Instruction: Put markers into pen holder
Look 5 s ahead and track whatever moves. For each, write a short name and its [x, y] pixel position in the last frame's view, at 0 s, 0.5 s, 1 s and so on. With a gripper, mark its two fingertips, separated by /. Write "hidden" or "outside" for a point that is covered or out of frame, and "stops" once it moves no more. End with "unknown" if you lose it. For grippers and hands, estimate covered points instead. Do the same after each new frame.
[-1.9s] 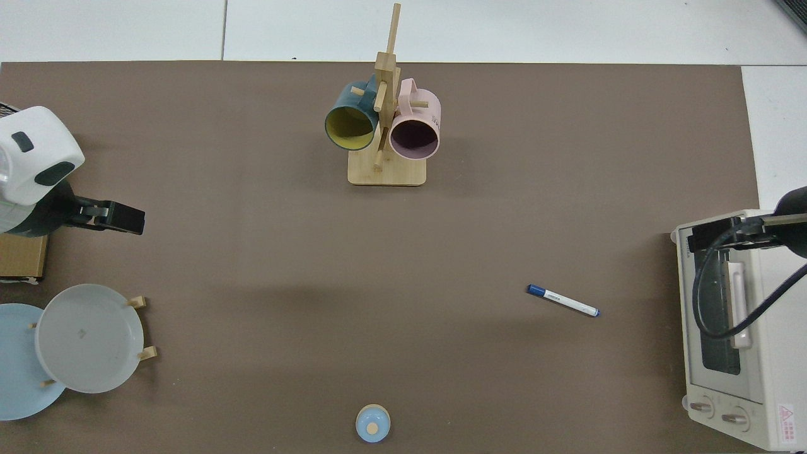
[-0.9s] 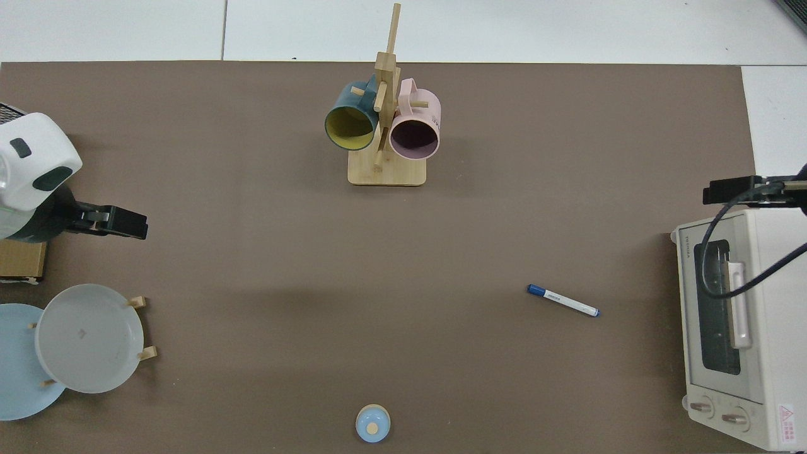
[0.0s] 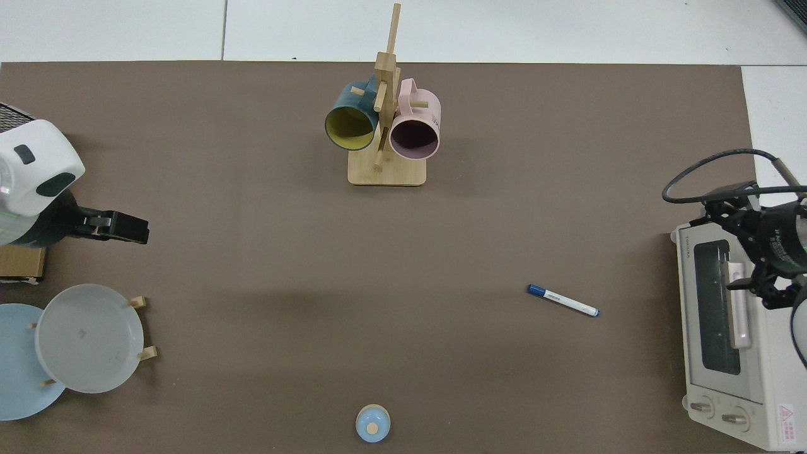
white marker with blue cap: [562, 300] [562, 300] [562, 300] [562, 300] [562, 300] [562, 300] [562, 300] [563, 304] [568, 315] [586, 293] [533, 273]
robot's left gripper: [143, 236]/[80, 231] [145, 241]/[82, 235] [146, 243]/[83, 237] [146, 243]/[84, 238] [148, 247]/[86, 240] [147, 249]/[85, 242] [146, 244]/[83, 238] [136, 215]/[71, 210] [141, 210]/[78, 206] [143, 218]/[83, 201] [161, 229]/[114, 190]
robot's right gripper: [734, 280]/[698, 222] [697, 306]/[688, 251] [669, 324]/[660, 265] [619, 325]/[614, 275] [605, 337]/[602, 291] [593, 340]/[590, 296] [583, 339]/[579, 299] [583, 323]/[581, 313] [594, 320]/[591, 309] [621, 291]/[616, 278] [559, 269]/[556, 254]

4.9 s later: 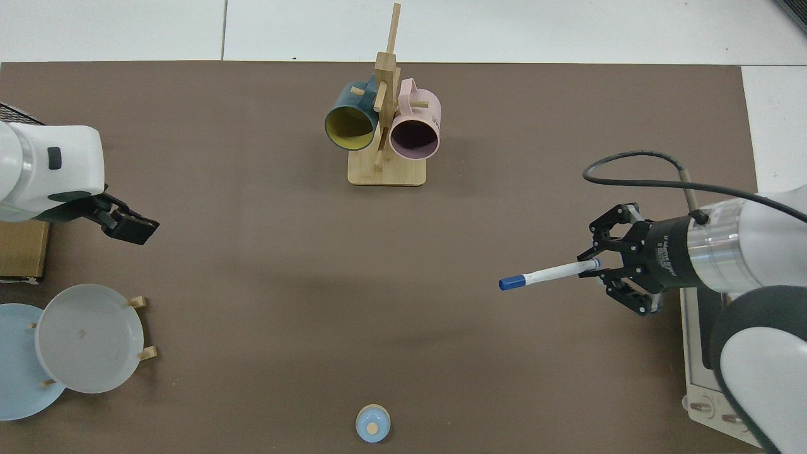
white marker with blue cap: [550, 274] [460, 272] [401, 273] [371, 276] [349, 275] [344, 280] [344, 281] [338, 284] [190, 248] [120, 230] hidden
robot's left gripper: [153, 227]/[104, 191] [190, 237]/[163, 182] [239, 237]/[238, 173] [279, 288]/[283, 225] [306, 325]/[309, 262] [314, 295]/[314, 270] [316, 284]/[316, 272] [281, 289]/[281, 277] [134, 262]/[132, 251] outside outside
robot's right gripper: [580, 273]/[576, 259] [491, 271]/[489, 256] [434, 277]/[433, 263] [390, 282]/[390, 268] [380, 281]/[381, 267] [377, 284]/[377, 270] [378, 284]/[378, 270] [402, 292]/[399, 239] [525, 296]/[498, 239] [628, 271]/[577, 232] [696, 221]/[633, 211]

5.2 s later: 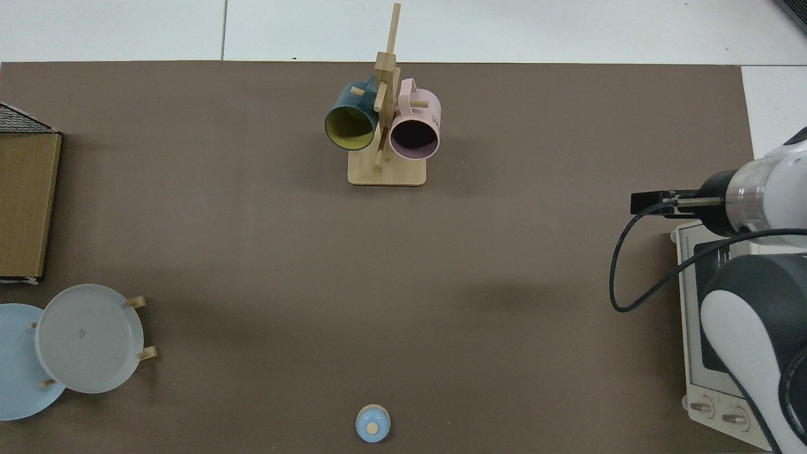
robot's left gripper: outside outside outside outside outside [68, 204]/[40, 152] [153, 202]/[98, 174] [138, 225]/[71, 210] [146, 210]/[82, 201] [144, 206]/[80, 199] [139, 206]/[74, 199]
robot's right gripper: [698, 208]/[635, 206] [722, 173]/[655, 181] [744, 206]/[675, 213] [752, 212]/[680, 221] [756, 231]/[684, 240] stops

